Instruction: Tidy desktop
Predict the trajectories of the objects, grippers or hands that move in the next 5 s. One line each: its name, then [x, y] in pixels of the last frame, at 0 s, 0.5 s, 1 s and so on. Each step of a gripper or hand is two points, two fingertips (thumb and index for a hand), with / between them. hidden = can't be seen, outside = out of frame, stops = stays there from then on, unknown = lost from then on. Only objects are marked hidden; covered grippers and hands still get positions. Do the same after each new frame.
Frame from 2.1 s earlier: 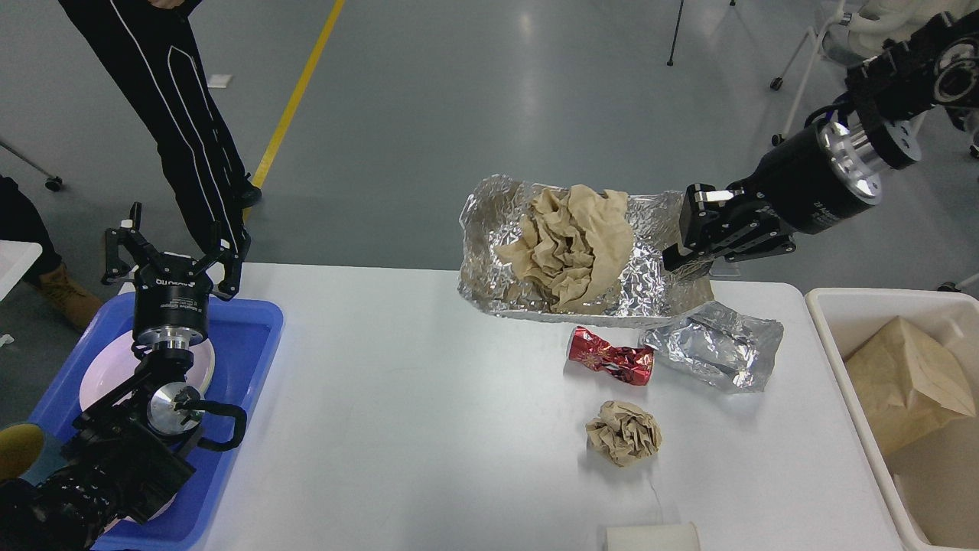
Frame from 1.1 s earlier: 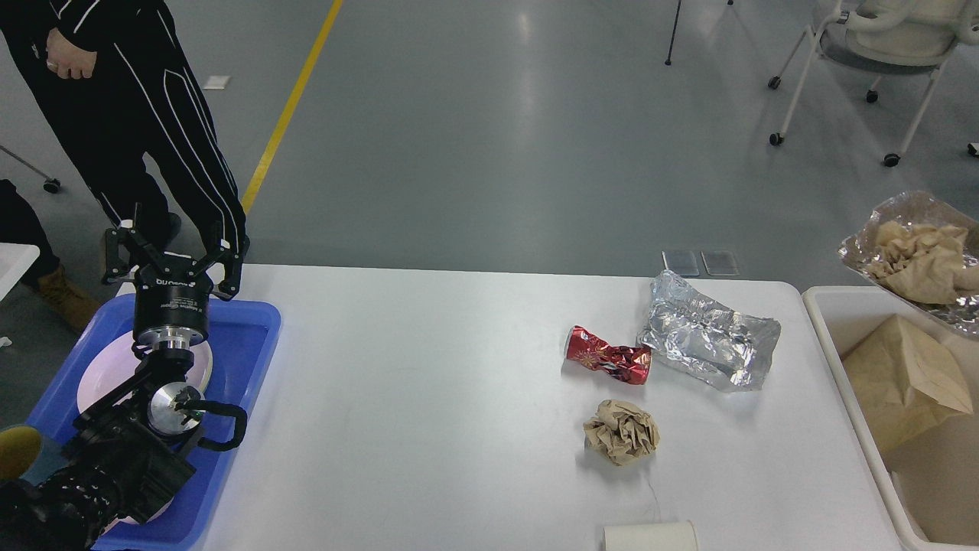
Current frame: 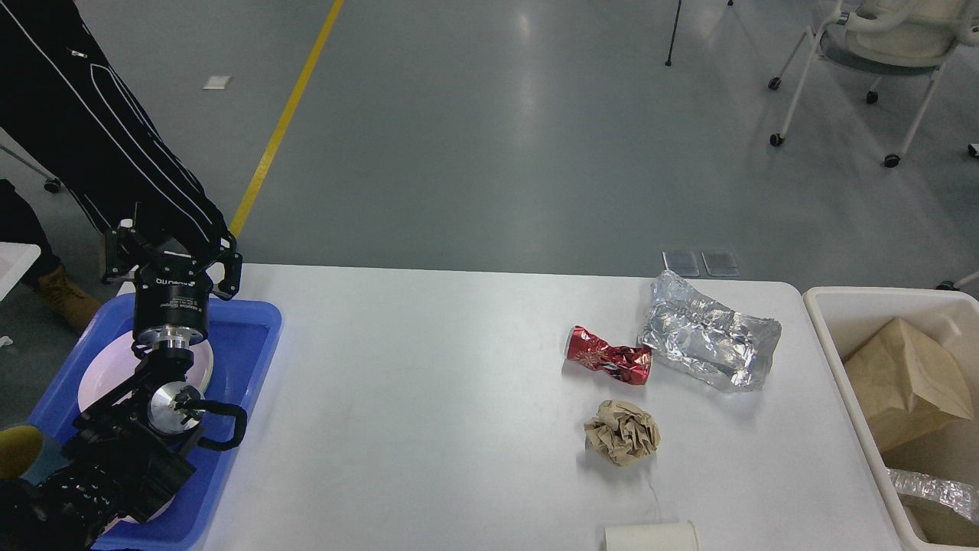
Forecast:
crumpled foil sheet: [710, 337] [710, 337] [710, 337] [710, 337] [710, 337] [710, 337] [714, 335] [720, 334] [749, 290] [716, 190] [707, 215]
robot's right gripper: outside outside [793, 178]/[850, 213] [675, 369]/[745, 376] [728, 307]/[792, 326] [757, 323]/[811, 352] [764, 355]/[812, 386] [774, 374]/[774, 374] [793, 337]/[793, 337] [771, 200]/[771, 200] [726, 249]/[726, 249]

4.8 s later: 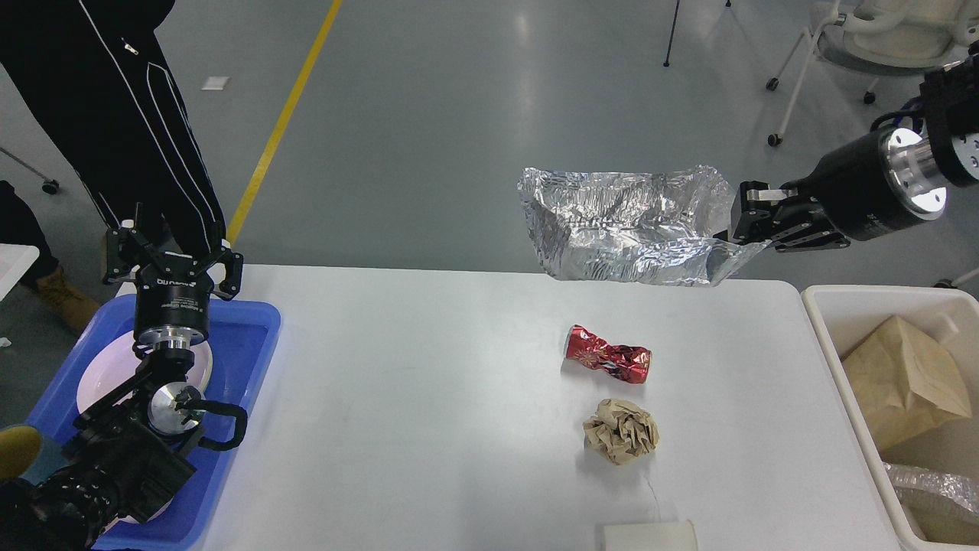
crumpled foil sheet: [633, 227] [833, 196] [969, 318] [952, 436] [939, 465] hidden hidden hidden hidden hidden hidden
brown paper ball: [623, 433] [623, 433] [623, 433] [623, 433] [623, 433] [623, 433] [623, 433] [623, 433] [615, 429] [602, 423] [595, 399]
human hand: outside outside [23, 6]/[35, 20] [38, 37]/[67, 68] [74, 48]/[108, 66] outside outside outside outside outside outside
robot's right gripper: [710, 245]/[710, 245] [905, 221]/[905, 221] outside outside outside [821, 114]/[865, 160] [669, 306]/[736, 311] [665, 351]/[727, 358] [588, 421]/[644, 428] [578, 420]/[633, 428] [594, 408]/[594, 408]

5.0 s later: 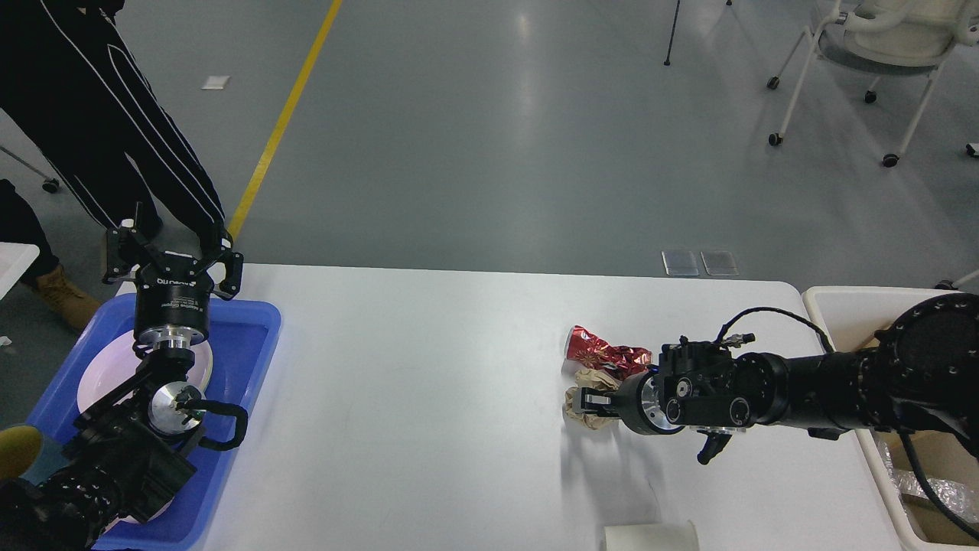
brown paper ball: [595, 399] [608, 384] [634, 353] [667, 283] [805, 263] hidden hidden [922, 468] hidden hidden hidden
robot's right gripper: [594, 409]/[594, 409] [601, 397]/[601, 397] [649, 370]/[649, 370] [671, 300]/[671, 300] [890, 274]/[890, 274] outside outside outside [875, 144]/[930, 183] [594, 249]/[660, 258] [613, 302]/[676, 311]

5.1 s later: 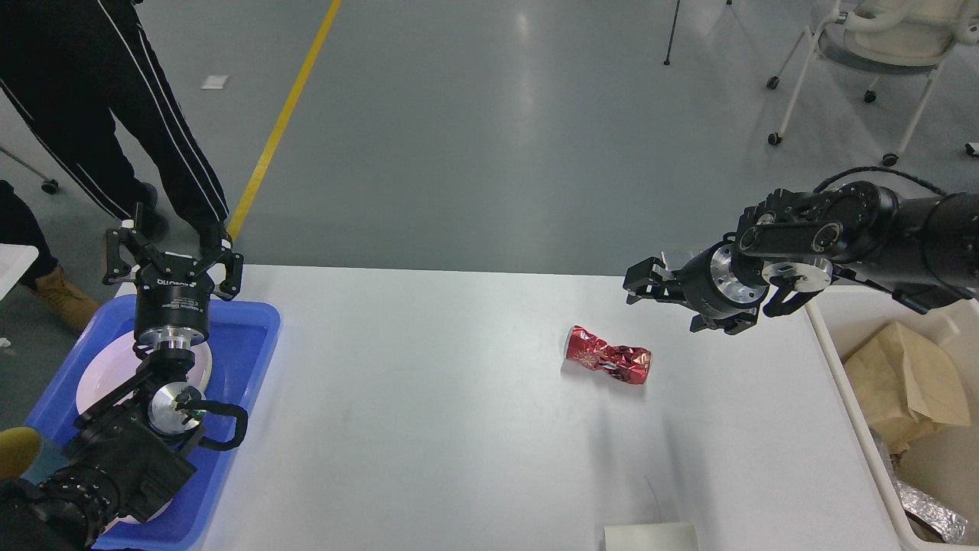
crushed red can: [609, 355] [609, 355] [609, 355] [609, 355] [607, 352] [612, 344] [648, 335] [629, 267] [668, 270] [751, 253] hidden
robot's right gripper: [626, 299]/[685, 318] [609, 297]/[622, 355] [619, 321]/[616, 377] [624, 322]/[618, 376] [617, 355]/[617, 355] [619, 349]/[619, 349] [645, 362]/[645, 362] [644, 266]/[644, 266] [575, 341]/[575, 341] [843, 255]/[843, 255] outside

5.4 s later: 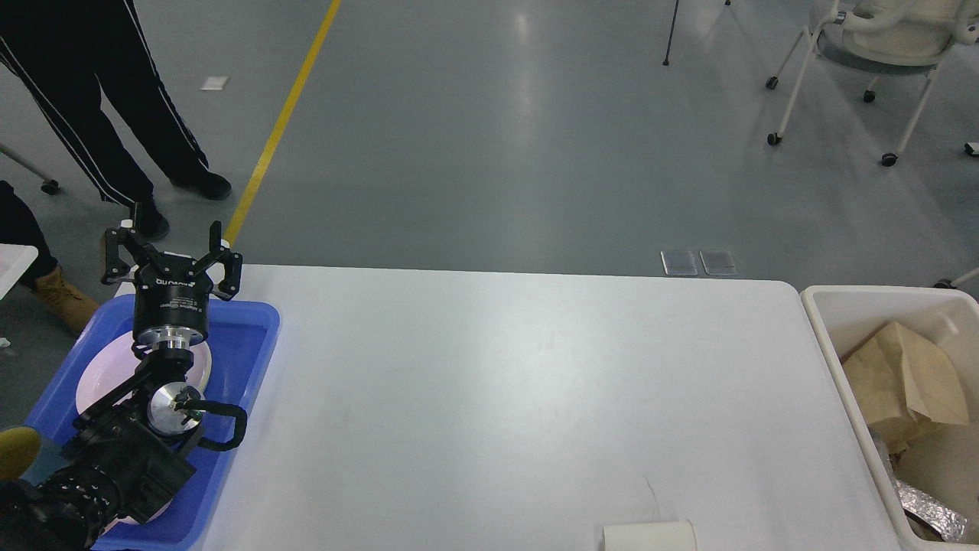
crushed red can: hidden hidden [927, 433] [924, 477] [924, 482] [924, 482] [924, 482] hidden hidden [924, 482] [924, 482]
white paper cup: [650, 543] [650, 543] [650, 543] [650, 543] [650, 543] [650, 543] [650, 543] [650, 543] [650, 543] [650, 535] [634, 378]
robot's right gripper: outside [971, 344]/outside [964, 299]/outside [918, 221]/[977, 259] [643, 234]/[704, 253] [621, 322]/[686, 341] [613, 445]/[658, 510] [631, 529]/outside outside [638, 537]/[638, 537] [621, 384]/[621, 384]

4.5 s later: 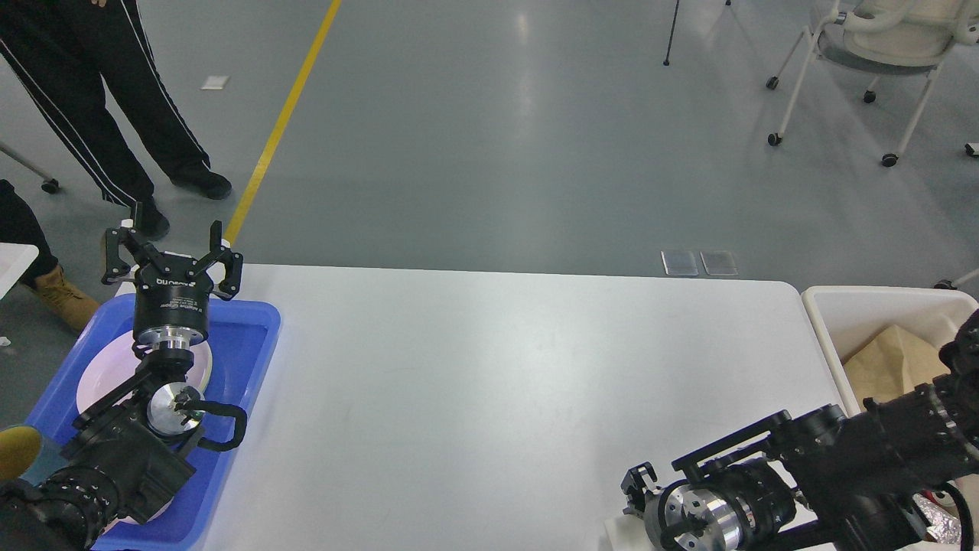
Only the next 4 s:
white paper cup: [650, 534] [633, 368] [609, 308] hidden hidden [951, 507] [941, 488] stops
human hand: [93, 2]/[103, 6] [98, 10]/[105, 16] [149, 3]/[152, 8] [138, 6]/[142, 13] [132, 8]/[136, 15] stops
robot's right gripper: [638, 535]/[638, 535] [616, 370]/[616, 370] [599, 322]/[599, 322] [864, 301]/[864, 301] [977, 377]/outside [951, 398]/outside [953, 279]/[977, 336] [883, 186]/[837, 234] [785, 217]/[730, 252]

